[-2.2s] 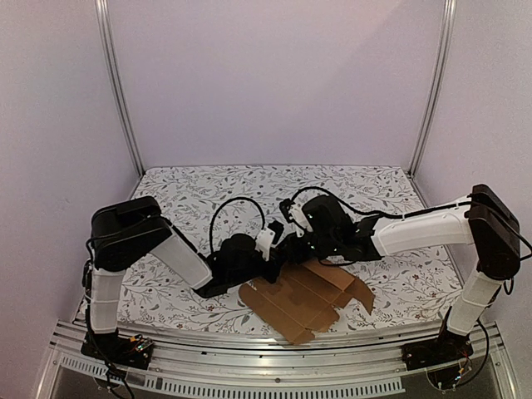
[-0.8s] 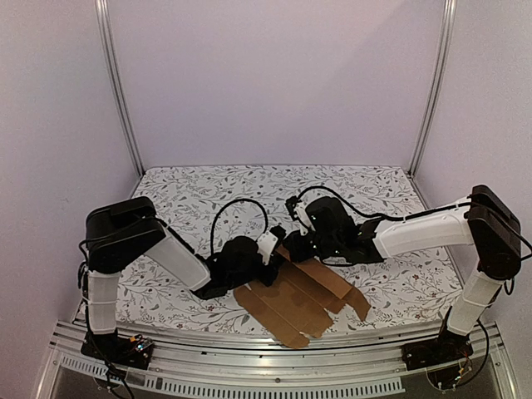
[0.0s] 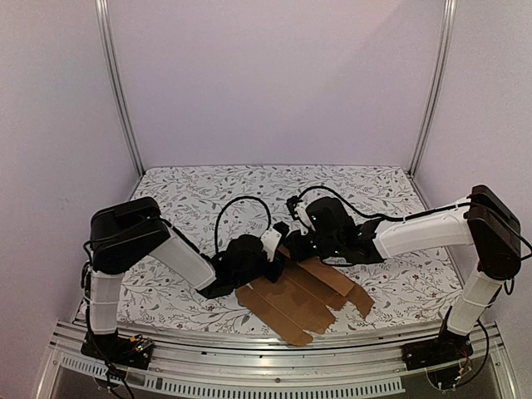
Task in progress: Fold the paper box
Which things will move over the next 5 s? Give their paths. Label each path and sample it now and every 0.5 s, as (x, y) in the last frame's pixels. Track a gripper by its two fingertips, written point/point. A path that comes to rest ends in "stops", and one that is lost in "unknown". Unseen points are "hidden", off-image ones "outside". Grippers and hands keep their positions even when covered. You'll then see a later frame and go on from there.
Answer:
brown cardboard box: (300, 293) (300, 293) (300, 293) (298, 289) (294, 285) (291, 280) (291, 281) (291, 284) (292, 285) (295, 285) (301, 281)
robot's left gripper: (286, 250)/(287, 251) (281, 248)/(289, 253) (282, 252)/(285, 254) (282, 253)/(283, 254) (270, 249)/(271, 250) (257, 249)/(258, 249) (259, 253)/(260, 254) (259, 257)/(260, 258) (258, 259)/(259, 260) (263, 264)/(264, 264) (272, 268)/(273, 268)
robot's right gripper: (284, 243)/(284, 243) (284, 243)/(284, 243) (284, 243)/(284, 243) (284, 243)/(286, 242) (301, 226)/(309, 223) (325, 215)/(326, 214) (335, 223)/(335, 223) (333, 244)/(333, 243) (333, 253)/(333, 253) (325, 258)/(326, 258) (326, 245)/(326, 245)

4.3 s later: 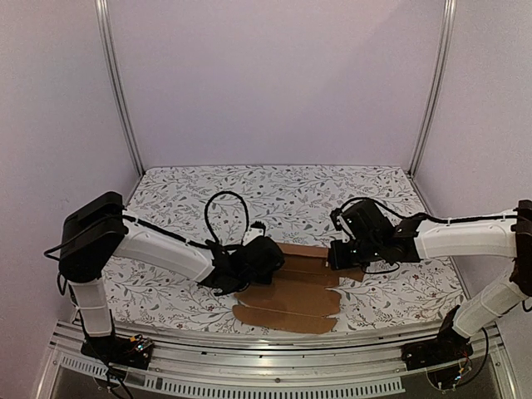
brown cardboard box: (293, 286) (299, 283) (305, 277) (301, 275) (292, 256) (295, 245) (299, 237) (301, 234) (298, 235) (296, 242) (292, 235)
robot's left gripper: (260, 262)/(261, 262) (270, 267)/(271, 267) (275, 266)/(276, 266) (270, 259)/(271, 259) (255, 250)/(256, 250) (261, 243)/(262, 243) (270, 239)/(270, 239) (273, 236)/(274, 236) (271, 237)/(272, 237) (266, 236)/(266, 236) (261, 227)/(261, 227)
robot's right gripper: (327, 258)/(327, 258) (325, 250)/(326, 250) (325, 236)/(325, 236) (330, 230)/(331, 230) (342, 225)/(342, 224) (346, 225)/(347, 225) (343, 223)/(343, 223) (335, 215)/(335, 215) (323, 221)/(323, 221) (321, 226)/(321, 226) (331, 232)/(336, 229)

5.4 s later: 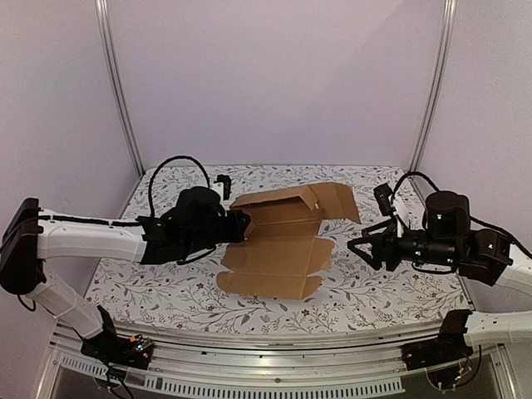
brown cardboard box: (283, 239) (266, 246) (256, 255) (250, 260) (247, 261) (247, 260) (248, 257) (252, 258) (256, 259) stops
robot's left gripper: (247, 219)/(248, 219) (230, 215)/(231, 215) (226, 220)/(227, 220) (228, 224)/(229, 224) (226, 224)/(227, 224) (223, 228)/(224, 228) (220, 229)/(221, 229) (222, 232)/(223, 232) (222, 237)/(223, 237) (223, 238)/(225, 238) (219, 240)/(235, 238)
robot's right gripper: (348, 246)/(361, 234) (353, 235)/(364, 219) (342, 240)/(348, 225) (322, 252)/(326, 239) (299, 260)/(305, 246) (281, 251)/(294, 235) (278, 237)/(295, 226) (278, 231)/(293, 224) (285, 229)/(290, 227) stops

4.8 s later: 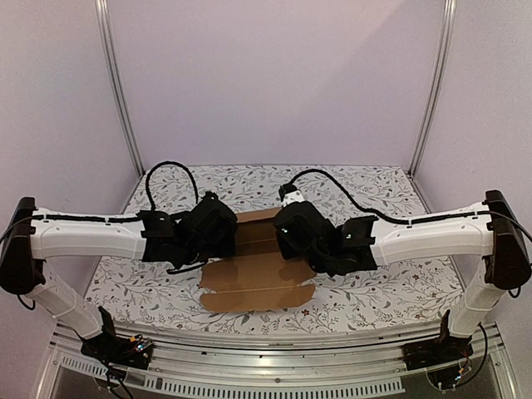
brown cardboard box: (258, 260) (257, 263) (261, 262) (257, 277) (256, 289) (257, 290) (258, 290) (262, 292) stops
robot's left gripper: (220, 239)/(232, 238) (207, 240)/(234, 237) (185, 231)/(218, 232) (191, 220)/(222, 221) (237, 223)/(249, 225) (256, 238)/(257, 238) (264, 238)/(265, 238) stops
robot's right gripper: (287, 227)/(288, 227) (283, 226)/(284, 225) (279, 220)/(280, 220) (260, 233)/(261, 233) (258, 245)/(259, 244) (260, 247)/(261, 246) (261, 249)/(262, 248) (260, 254)/(264, 250) (264, 250)/(264, 250) (263, 250)/(268, 246) (263, 247)/(268, 243)

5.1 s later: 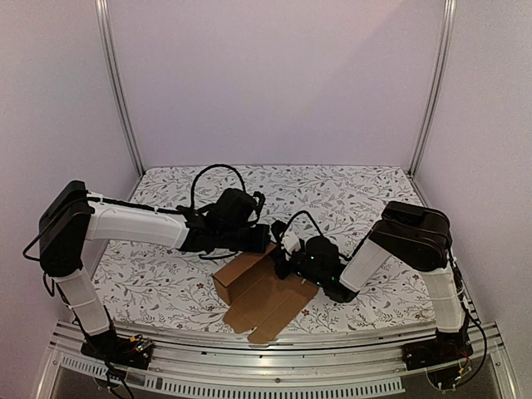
robot's left gripper: (268, 240)/(268, 240) (268, 240)/(268, 240) (268, 240)/(268, 240) (268, 240)/(268, 240) (267, 239)/(267, 239) (256, 235)/(264, 236) (233, 239)/(259, 246) (234, 248)/(262, 263) (236, 255)/(256, 270) (236, 256)/(246, 264) (227, 259)/(232, 262)
robot's right gripper: (265, 246)/(266, 245) (262, 249)/(268, 243) (264, 253)/(270, 248) (266, 253)/(267, 251) (271, 260)/(282, 249) (284, 252)/(308, 232) (308, 273)/(333, 256) (321, 287)/(347, 272) (325, 290)/(351, 275) (324, 290)/(351, 275) (324, 285)/(351, 271)

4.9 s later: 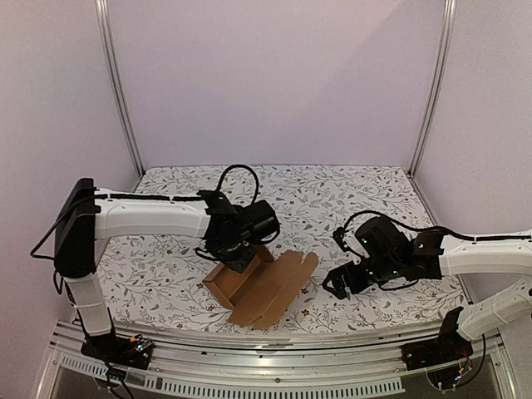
brown cardboard box: (259, 285) (261, 283) (264, 281) (280, 282) (282, 280) (276, 281) (272, 282) (272, 283) (273, 280) (274, 273) (274, 266)
robot's left gripper: (228, 255)/(235, 259) (232, 272)/(235, 273) (247, 282)/(252, 282) (262, 281)/(273, 281) (267, 281)/(279, 280) (257, 280)/(278, 278) (245, 271)/(267, 269) (246, 276)/(246, 276) (246, 290)/(246, 290) (256, 294)/(257, 294) (265, 286)/(266, 286)
robot's right gripper: (324, 285)/(351, 272) (320, 278)/(348, 265) (311, 273)/(333, 266) (306, 269)/(318, 266) (294, 269)/(300, 268) (287, 279)/(293, 278) (292, 279)/(298, 278) (298, 276)/(303, 275) (294, 269)/(299, 268) (273, 255)/(278, 254) (275, 249)/(280, 248)

